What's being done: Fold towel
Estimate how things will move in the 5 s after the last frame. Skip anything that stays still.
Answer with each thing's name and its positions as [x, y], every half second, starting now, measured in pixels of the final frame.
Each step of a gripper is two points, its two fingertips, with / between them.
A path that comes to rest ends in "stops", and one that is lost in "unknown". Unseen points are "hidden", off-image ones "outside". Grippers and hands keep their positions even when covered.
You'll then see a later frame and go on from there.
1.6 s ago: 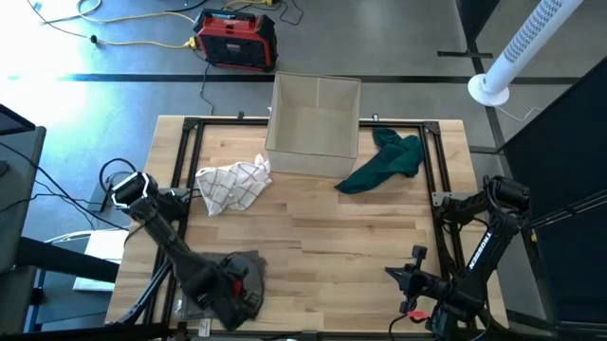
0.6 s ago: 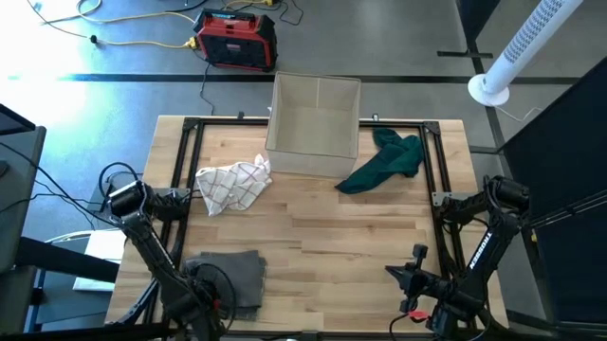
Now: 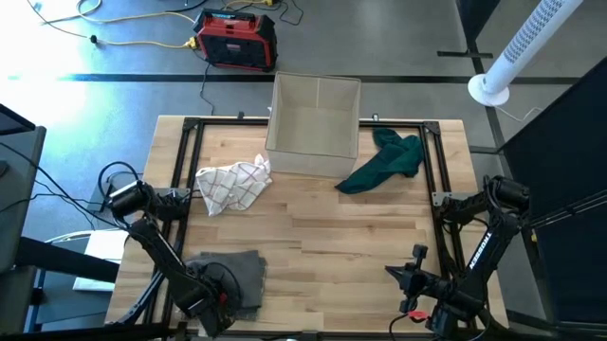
robot's left gripper: [203, 299]/[215, 302] [210, 302]/[210, 302] [209, 307]/[209, 307] [192, 308]/[192, 308] [188, 304]/[196, 307] [234, 257]/[240, 261] [268, 214]/[269, 215] [298, 202]/[298, 202] [260, 198]/[260, 198] [215, 198]/[216, 200] [209, 204]/[216, 211]
robot's right gripper: [385, 267]/[385, 267] [385, 267]/[385, 267] [385, 266]/[385, 266] [385, 266]/[385, 266] [385, 266]/[385, 266] [384, 266]/[384, 266] [374, 242]/[374, 242] [372, 217]/[372, 217] [367, 220]/[367, 220] [370, 199]/[370, 199] [370, 203]/[370, 203]

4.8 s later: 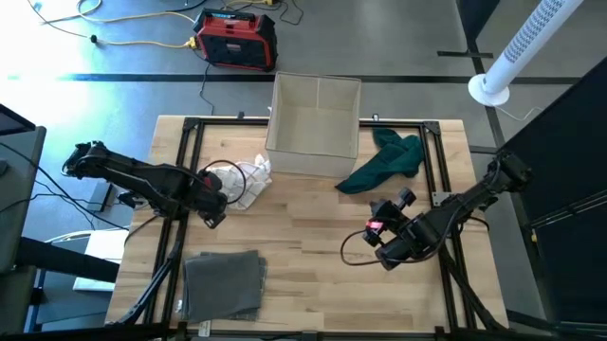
white checked towel: [233, 185] [235, 185] [236, 185] [252, 197] [287, 227] [307, 244] [307, 231] stops
robot's left gripper: [205, 202]/[210, 208] [208, 200]/[217, 207] [215, 207]/[220, 212] [236, 216]/[236, 216] [302, 223]/[302, 223] [313, 181]/[313, 181] [282, 175]/[282, 175] [276, 229]/[276, 229] [275, 246]/[275, 246] [276, 248]/[276, 248] [279, 235]/[279, 237]
robot's right gripper: [370, 203]/[370, 203] [371, 205]/[371, 205] [371, 205]/[371, 205] [371, 205]/[371, 205] [370, 201]/[370, 201] [371, 199]/[371, 199] [370, 199]/[370, 199] [323, 227]/[324, 220] [287, 242]/[287, 222] [282, 250]/[277, 229] [282, 247]/[282, 246]

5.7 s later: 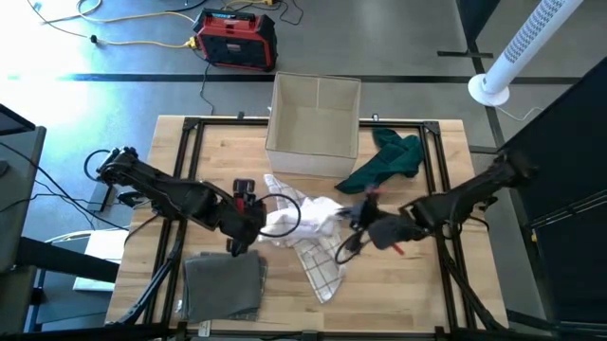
white checked towel: [306, 233] [319, 230] [321, 232] [323, 233] [325, 234] [324, 233] [320, 231] stops
robot's left gripper: [259, 209]/[257, 224] [273, 229]/[271, 242] [297, 241]/[296, 254] [294, 209]/[297, 222] [287, 199]/[292, 210] [303, 232]/[308, 242] [288, 205]/[294, 215] [273, 206]/[280, 215] [273, 220]/[273, 230] [278, 213]/[276, 222] [276, 213]/[275, 219]
robot's right gripper: [333, 212]/[333, 212] [377, 209]/[377, 209] [386, 214]/[386, 214] [385, 223]/[385, 223] [376, 237]/[376, 237] [376, 236]/[376, 236] [375, 236]/[375, 236] [375, 236]/[375, 236] [373, 238]/[373, 238] stops

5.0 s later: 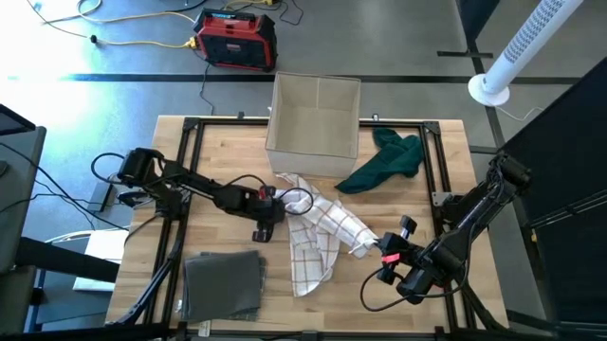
white checked towel: [318, 230] [315, 233] [311, 237] [306, 240] [303, 242] [305, 242] [305, 242] [306, 243] [306, 243] [319, 245] [337, 258]
robot's left gripper: [276, 213]/[275, 219] [269, 223]/[269, 223] [243, 232]/[243, 232] [226, 227]/[226, 227] [234, 231]/[235, 231] [244, 226]/[244, 226] [244, 228]/[244, 228] [245, 227]/[245, 227] [256, 238]/[256, 238] [250, 226]/[250, 226] [256, 209]/[256, 209]
robot's right gripper: [373, 241]/[373, 241] [370, 242]/[370, 242] [363, 249]/[363, 249] [363, 239]/[363, 239] [361, 248]/[363, 243] [362, 265]/[359, 252] [357, 276]/[349, 267] [347, 272]/[346, 271] [338, 259]/[338, 259] [380, 241]/[380, 241] [430, 223]/[430, 223]

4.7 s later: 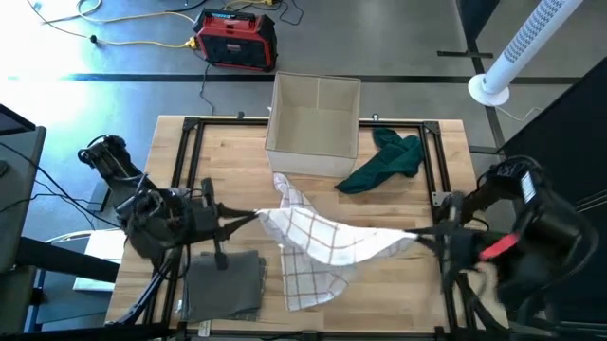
white checked towel: [327, 246] [344, 267] [360, 287] [362, 284] [364, 281] [365, 279] [362, 260] [359, 255] [354, 246] [348, 234] [344, 248]
robot's left gripper: [258, 214]/[258, 214] [238, 217]/[238, 217] [168, 219]/[168, 219] [167, 255]/[167, 255] [231, 241]/[231, 241] [265, 198]/[265, 199] [288, 176]/[288, 176] [310, 170]/[310, 170] [269, 136]/[269, 136] [269, 127]/[269, 127] [271, 178]/[271, 178]
robot's right gripper: [402, 231]/[402, 231] [442, 240]/[442, 240] [533, 318]/[533, 318] outside [573, 310]/[573, 310] [485, 269]/[485, 269] [444, 198]/[444, 198] [430, 190]/[430, 190] [426, 166]/[426, 166] [429, 146]/[429, 146] [408, 202]/[408, 202]

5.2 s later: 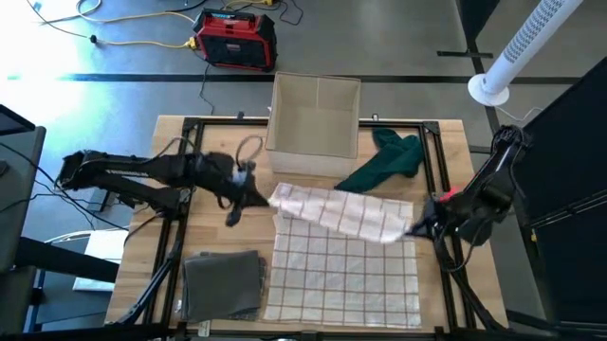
white checked towel: [342, 256] [343, 264] [345, 271] [346, 277] [346, 278] [348, 279] [348, 279] [348, 279] [349, 279] [350, 278] [355, 272]
robot's left gripper: [271, 206]/[271, 206] [273, 263]/[273, 263] [274, 288]/[274, 288] [268, 299]/[267, 299] [268, 310]/[268, 310] [263, 307]/[262, 313] [279, 289]/[278, 296] [284, 300]/[282, 304] [286, 311]/[286, 311] [279, 319]/[279, 319] [280, 300]/[280, 300]
robot's right gripper: [404, 232]/[404, 232] [414, 282]/[414, 282] [422, 311]/[422, 311] [428, 324]/[428, 324] [428, 332]/[428, 332] [435, 339]/[435, 334] outside [402, 290]/[403, 290] [386, 254]/[386, 254] [386, 240]/[386, 240] [389, 232]/[389, 232]

